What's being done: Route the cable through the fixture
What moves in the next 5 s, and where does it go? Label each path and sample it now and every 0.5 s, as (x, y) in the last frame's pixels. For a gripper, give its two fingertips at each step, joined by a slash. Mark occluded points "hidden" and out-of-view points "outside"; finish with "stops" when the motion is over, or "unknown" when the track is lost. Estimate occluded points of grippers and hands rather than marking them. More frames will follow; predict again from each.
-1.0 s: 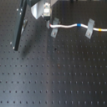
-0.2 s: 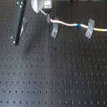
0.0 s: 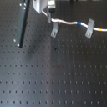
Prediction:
white cable with colored bands: (72, 23) (73, 21) (72, 22) (70, 22) (68, 21) (68, 21) (68, 19) (66, 21) (66, 21) (66, 21) (67, 20)
robot gripper: (49, 23)/(50, 21) (50, 22)/(51, 21) (49, 22)/(50, 21) (49, 22)/(50, 21) (48, 22)/(50, 21) (49, 22)/(51, 21) (52, 21)/(54, 21) (50, 20)/(52, 20) (49, 20)/(51, 21) (50, 20)/(51, 21) (52, 21)/(54, 22)

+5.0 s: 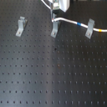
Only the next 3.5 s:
white cable with colored bands: (67, 20) (67, 21) (67, 22) (67, 22) (67, 21) (68, 26) (67, 26) (65, 28)
robot gripper: (52, 21)/(54, 22) (51, 21)/(53, 22) (51, 20)/(52, 22) (51, 21)/(53, 22) (52, 21)/(53, 23) (56, 22)/(58, 23) (57, 21)/(59, 21) (54, 20)/(56, 21)

